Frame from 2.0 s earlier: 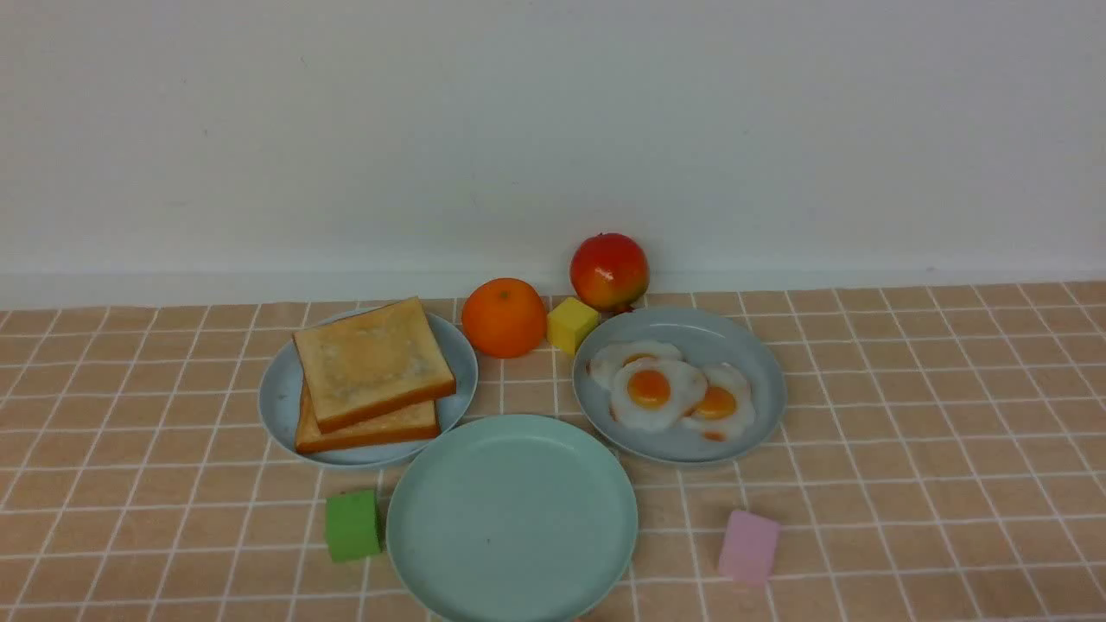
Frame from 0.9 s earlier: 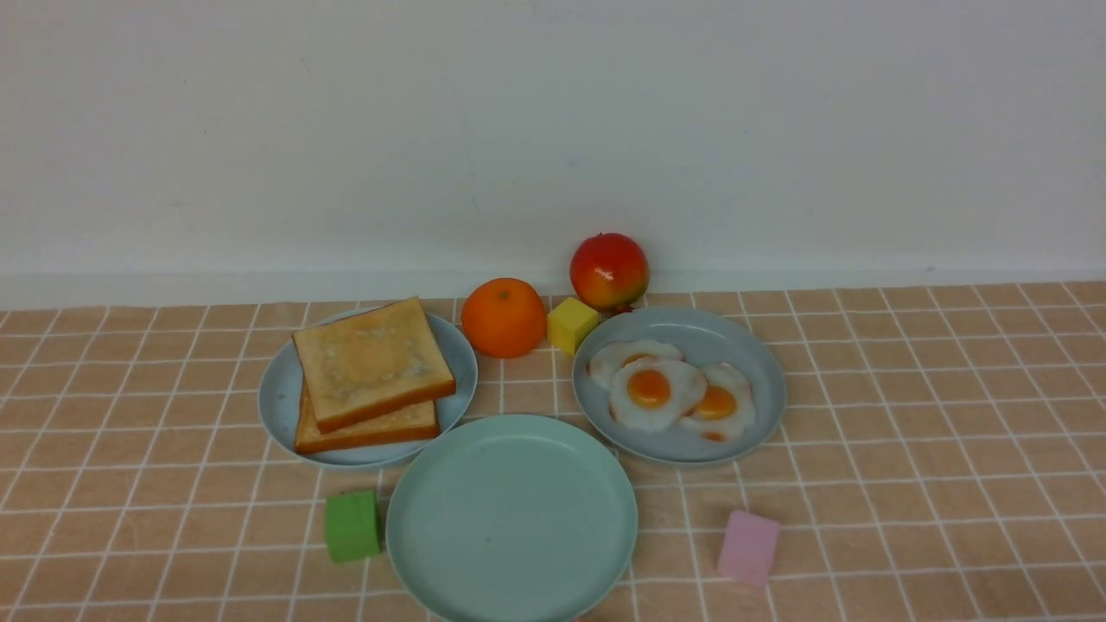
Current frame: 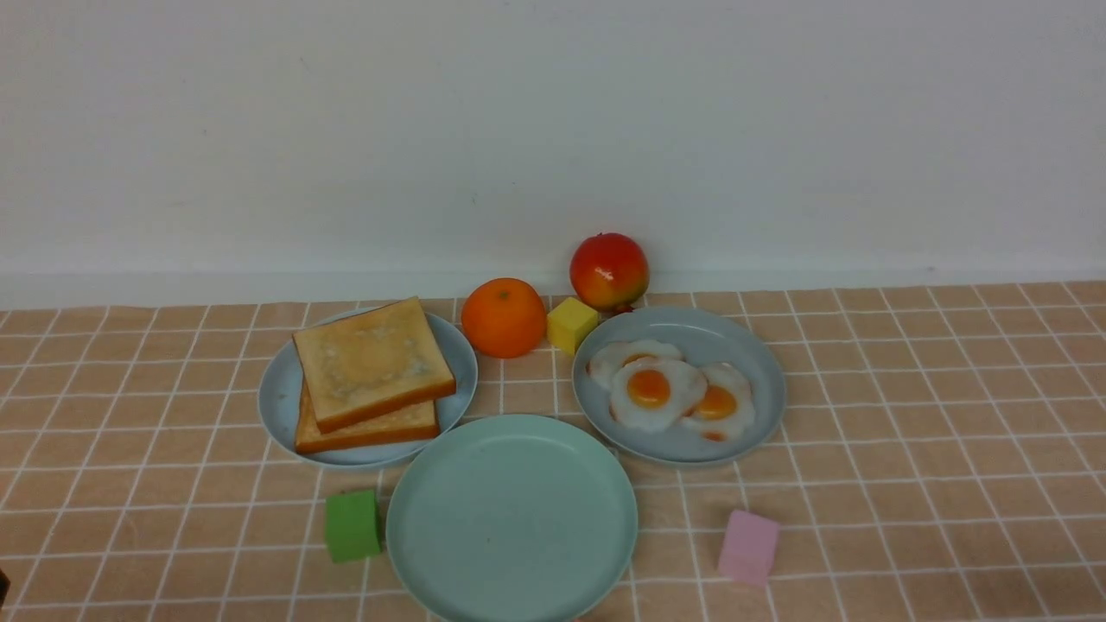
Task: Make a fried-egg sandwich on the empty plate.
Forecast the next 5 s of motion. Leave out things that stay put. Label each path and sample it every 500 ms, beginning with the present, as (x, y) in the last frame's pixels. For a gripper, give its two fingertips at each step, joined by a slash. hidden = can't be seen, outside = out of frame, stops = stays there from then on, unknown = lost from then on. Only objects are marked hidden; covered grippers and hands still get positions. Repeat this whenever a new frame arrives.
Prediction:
toast slice: (373, 363) (373, 363) (373, 363) (373, 363) (373, 363) (373, 363) (370, 358) (416, 382) (485, 457) (509, 491) (511, 515)
robot's left gripper: outside outside outside (132, 385)/(167, 355) (276, 370)/(305, 350) (303, 409)/(330, 392) (318, 399)/(318, 399) (324, 325)/(324, 325) (420, 474)/(420, 474) (438, 501)/(441, 499) (416, 502)/(443, 484)
robot's right gripper: outside outside outside outside (947, 565)/(984, 564) (910, 600)/(940, 594) (915, 609)/(946, 601) (921, 611)/(953, 603) (921, 608)/(952, 600) (931, 604)/(963, 595) (928, 587)/(960, 578)

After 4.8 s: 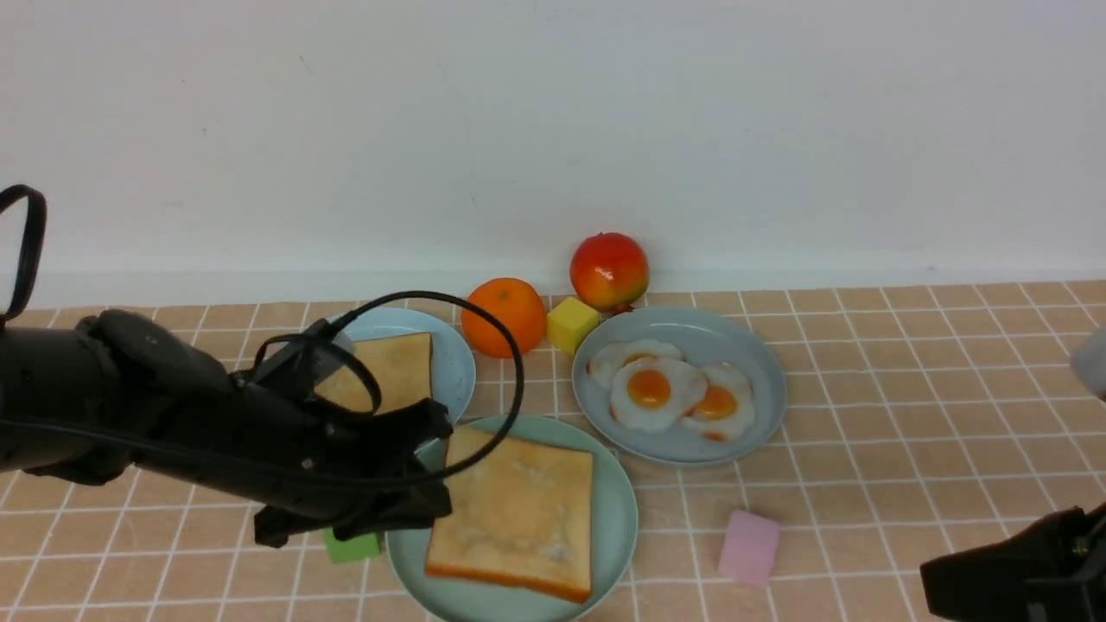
fried egg: (655, 392) (655, 392) (655, 392) (655, 392) (655, 392) (643, 392) (643, 392) (640, 393) (641, 390) (636, 339) (564, 371)
robot's left gripper: (434, 514)/(446, 507) (429, 390)/(469, 364) (391, 428)/(411, 428) (406, 441)/(424, 448) (412, 445)/(431, 452) (412, 443)/(432, 451) (411, 445)/(433, 452) (410, 445)/(432, 453) (408, 443)/(431, 452) (389, 417)/(413, 424) (292, 401)/(321, 406)
robot's right gripper: (928, 589)/(961, 580) (912, 527)/(947, 522) (770, 361)/(803, 362) (730, 315)/(772, 318) (690, 362)/(725, 364) (665, 378)/(699, 384) (663, 358)/(693, 358) (658, 374)/(688, 375) (668, 379)/(678, 380) (731, 268)/(736, 269) (574, 365)/(580, 366)

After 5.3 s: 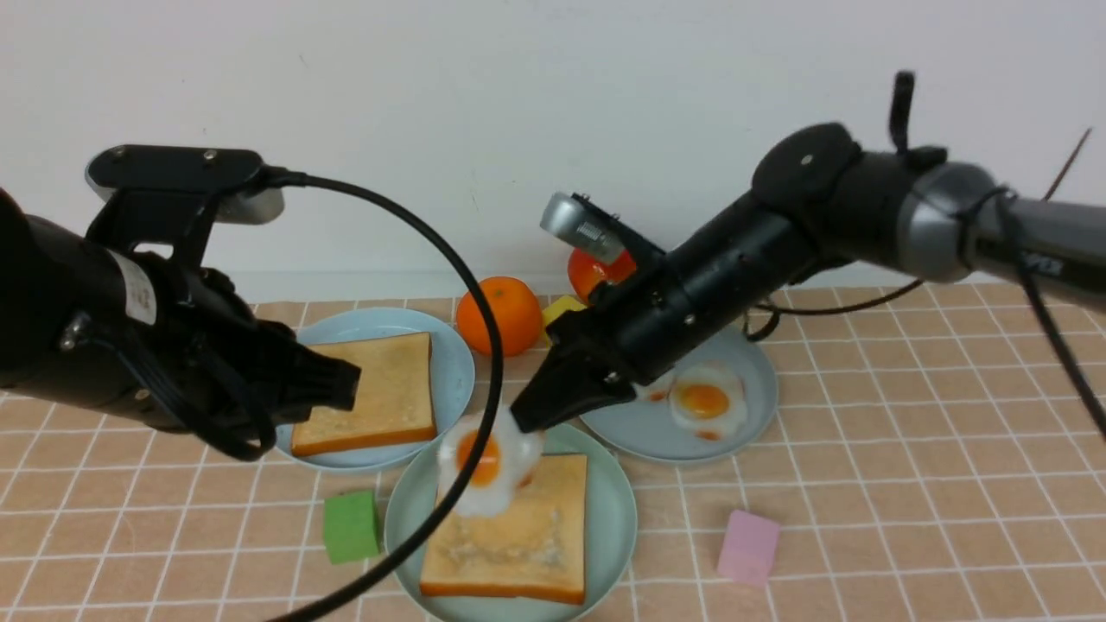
toast slice: (365, 394) (365, 394) (365, 394) (365, 394) (365, 394) (369, 380) (412, 358) (503, 496) stops
fried egg: (487, 463) (490, 496) (501, 517) (501, 517) (501, 517) (501, 517) (501, 517) hidden hidden hidden hidden
robot's left gripper: (276, 395)/(306, 399) (273, 399)/(303, 404) (296, 347)/(328, 349) (240, 335)/(280, 325) (280, 390)/(320, 383) (306, 398)/(308, 398) (360, 338)/(360, 338) (438, 478)/(438, 478) (429, 489)/(444, 486) (373, 480)/(427, 469) outside
robot's right gripper: (519, 419)/(524, 419) (518, 460)/(527, 461) (636, 353)/(687, 337) (787, 377)/(843, 347) (891, 457)/(891, 457) (877, 435)/(877, 435) (867, 532)/(868, 531) (851, 535)/(852, 532) (851, 536)/(853, 532) (879, 580)/(882, 572) outside

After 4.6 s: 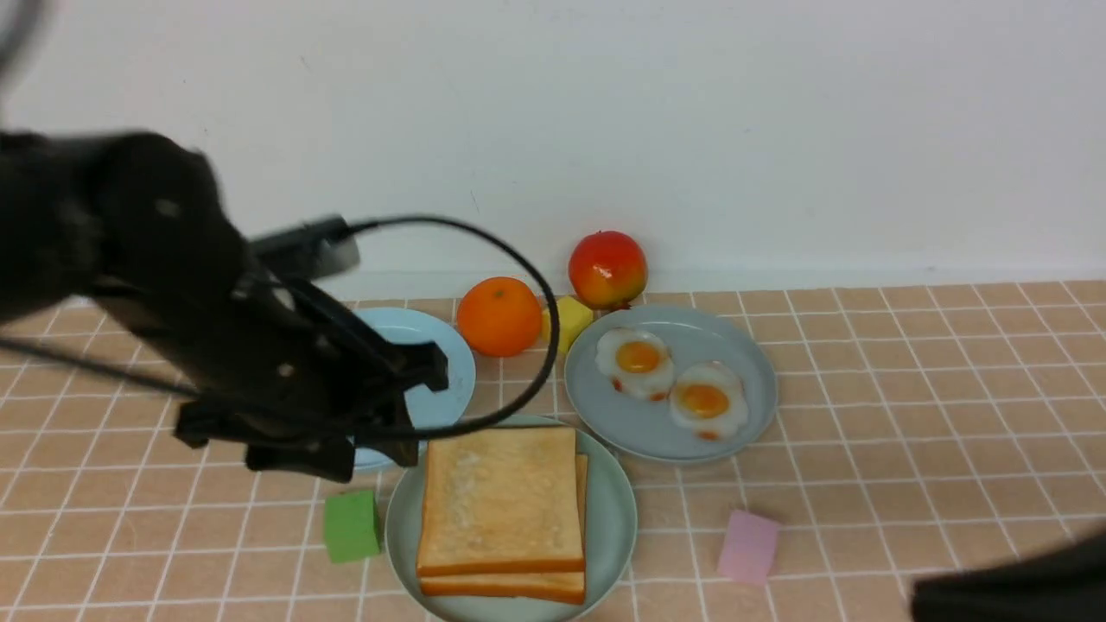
robot's left gripper: (357, 465)/(414, 453) outside outside outside outside outside stops
robot's right gripper: (913, 617)/(915, 607) outside outside outside outside outside outside outside outside outside outside

